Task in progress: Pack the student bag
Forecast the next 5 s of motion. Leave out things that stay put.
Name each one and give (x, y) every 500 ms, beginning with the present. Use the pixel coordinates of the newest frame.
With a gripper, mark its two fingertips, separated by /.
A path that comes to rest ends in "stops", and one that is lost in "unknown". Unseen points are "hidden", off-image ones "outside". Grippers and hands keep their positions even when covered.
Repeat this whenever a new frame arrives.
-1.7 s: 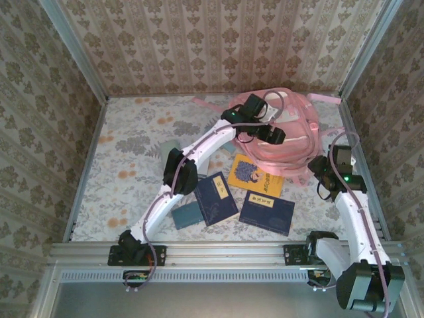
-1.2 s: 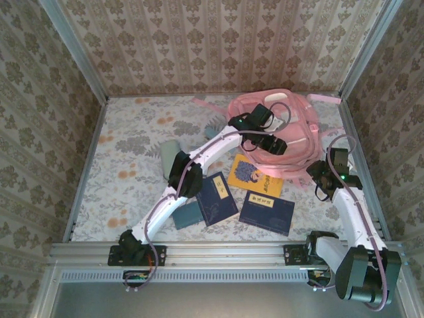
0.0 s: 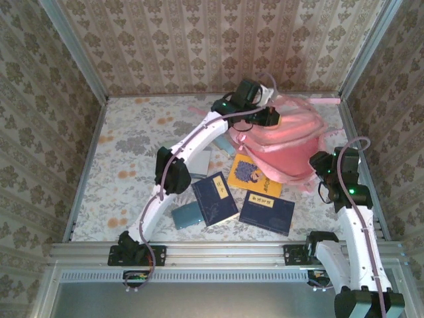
pink backpack: (277, 137) (269, 131) (264, 126) stops
robot's left gripper: (279, 121)/(279, 121) (272, 105)/(272, 105) (269, 99)/(269, 99) (264, 94)/(264, 94) (266, 98)/(266, 98) (261, 103)/(265, 102) (213, 130)/(225, 129) (189, 183)/(202, 181) (190, 186)/(203, 182) (194, 185)/(206, 180) (193, 183)/(206, 178)
robot's right gripper: (317, 158)/(325, 169) (299, 145)/(303, 155) (267, 117)/(271, 132) (271, 117)/(282, 132) (281, 146)/(298, 158) (249, 172)/(267, 174) (224, 187)/(240, 185) (221, 192)/(237, 191) (220, 192)/(235, 191) (222, 189)/(229, 190) (224, 187)/(225, 187)

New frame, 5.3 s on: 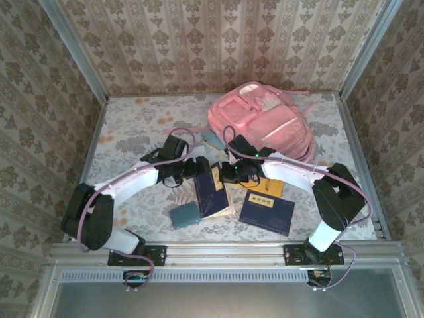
navy book with yellow label: (211, 191) (214, 180) (215, 173) (215, 158) (220, 150) (235, 144) (280, 150) (325, 156) (325, 158) stops
robot's left gripper: (190, 176)/(207, 169) (193, 178)/(209, 170) (208, 171)/(211, 169) (207, 147)/(208, 147) (211, 144)/(212, 143) (222, 137)/(225, 135) (256, 121)/(268, 122) (269, 129)/(283, 131) (276, 132)/(288, 134) (282, 137)/(289, 139) (284, 140)/(284, 140)
robot's right gripper: (221, 179)/(222, 179) (228, 169)/(229, 169) (230, 167)/(230, 168) (221, 155)/(235, 165) (218, 145)/(223, 156) (237, 142)/(238, 144) (305, 149)/(306, 151) (326, 158)/(327, 159) (325, 161)/(326, 163) stops

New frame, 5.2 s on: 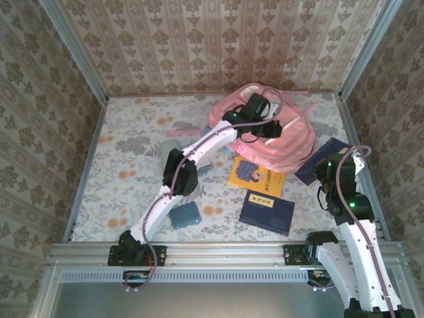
pink backpack: (264, 127) (260, 124) (257, 120) (256, 121) (249, 118) (249, 124) (251, 132) stops
navy book with yellow label: (324, 162) (304, 144) (284, 127) hidden hidden hidden hidden hidden hidden hidden hidden
light blue slim case: (217, 142) (216, 143) (214, 144) (214, 144) (213, 144) (212, 146) stops
robot's left gripper: (280, 133)/(281, 133) (259, 92)/(259, 92) (256, 88)/(256, 88) (256, 88)/(256, 88) (249, 86)/(250, 86) (247, 89)/(251, 87) (202, 99)/(216, 95) (160, 144)/(181, 136) (154, 161)/(175, 153) (160, 163)/(175, 156) (173, 156)/(184, 146)
robot's right gripper: (325, 163)/(327, 165) (312, 149)/(313, 151) (286, 129)/(286, 131) (248, 106)/(252, 115) (250, 106)/(263, 122) (280, 124)/(298, 138) (266, 135)/(289, 142) (256, 143)/(280, 147) (252, 150)/(275, 153) (238, 153)/(259, 155) (203, 167)/(220, 172)

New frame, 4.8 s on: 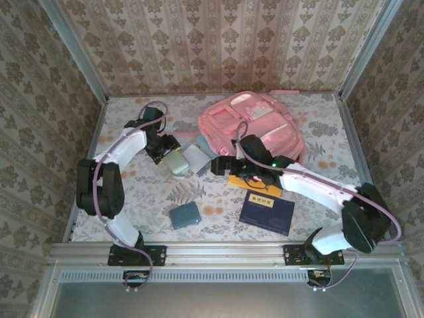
pale green pencil case: (173, 158) (190, 159) (194, 156) (274, 113) (298, 128) (307, 139) (304, 142) (321, 144) (292, 143) hidden hidden
robot's left gripper: (165, 159)/(176, 150) (183, 159)/(193, 147) (187, 159)/(200, 143) (215, 113)/(234, 107) (254, 128)/(270, 130) (264, 142)/(276, 143) (271, 144)/(271, 144) (265, 126)/(265, 126) (257, 104)/(257, 103) (256, 101)/(256, 101) (250, 97)/(250, 97)
robot's right gripper: (213, 166)/(233, 167) (192, 157)/(204, 167) (197, 157)/(201, 162) (270, 122)/(274, 127) (303, 139)/(308, 146) (302, 145)/(308, 152) (300, 147)/(305, 154) (315, 151)/(321, 158) (293, 155)/(298, 161) (261, 137)/(264, 142) (237, 118)/(248, 132)

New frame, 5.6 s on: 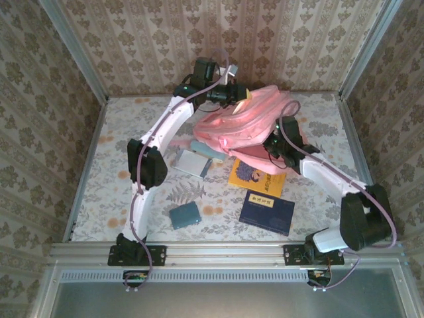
teal wallet: (185, 215) (185, 215) (185, 215) (185, 215) (185, 215) (184, 215) (184, 214) (197, 189) (205, 170) (212, 164) (217, 160)
robot's left gripper: (249, 97)/(249, 97) (249, 100)/(250, 99) (239, 106)/(246, 102) (169, 127)/(181, 120) (151, 193)/(165, 181) (167, 218)/(175, 207) (168, 218)/(176, 207) (166, 195)/(179, 181) (182, 177)/(192, 165) (197, 173)/(206, 162) (206, 157)/(208, 155)
robot's right gripper: (250, 130)/(265, 143) (268, 146)/(287, 157) (267, 149)/(286, 155) (214, 169)/(234, 161) (185, 202)/(202, 192) (187, 208)/(198, 208) (194, 208)/(194, 208) (211, 182)/(212, 182) (220, 170)/(220, 170) (223, 163)/(223, 164) (228, 164)/(228, 164)

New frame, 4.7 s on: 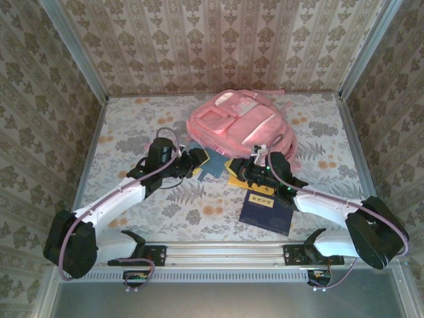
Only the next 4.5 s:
teal wallet: (214, 162) (220, 158) (230, 153) (235, 157) (275, 154) (293, 158) (296, 160) (295, 160) (297, 157) (299, 154)
robot's left gripper: (203, 165)/(209, 157) (209, 154)/(210, 152) (223, 147)/(224, 146) (231, 151)/(232, 150) (241, 122)/(253, 121) (246, 125)/(259, 127) (255, 133)/(264, 134) (258, 137)/(265, 138) (263, 130)/(263, 130) (251, 104)/(251, 104)
robot's right gripper: (226, 165)/(226, 165) (228, 163)/(234, 170) (244, 157)/(254, 164) (242, 159)/(244, 161) (280, 154)/(281, 156) (295, 162)/(297, 164) (300, 161)/(301, 163) (297, 161)/(298, 163) (299, 160)/(300, 162) (302, 156)/(303, 158)

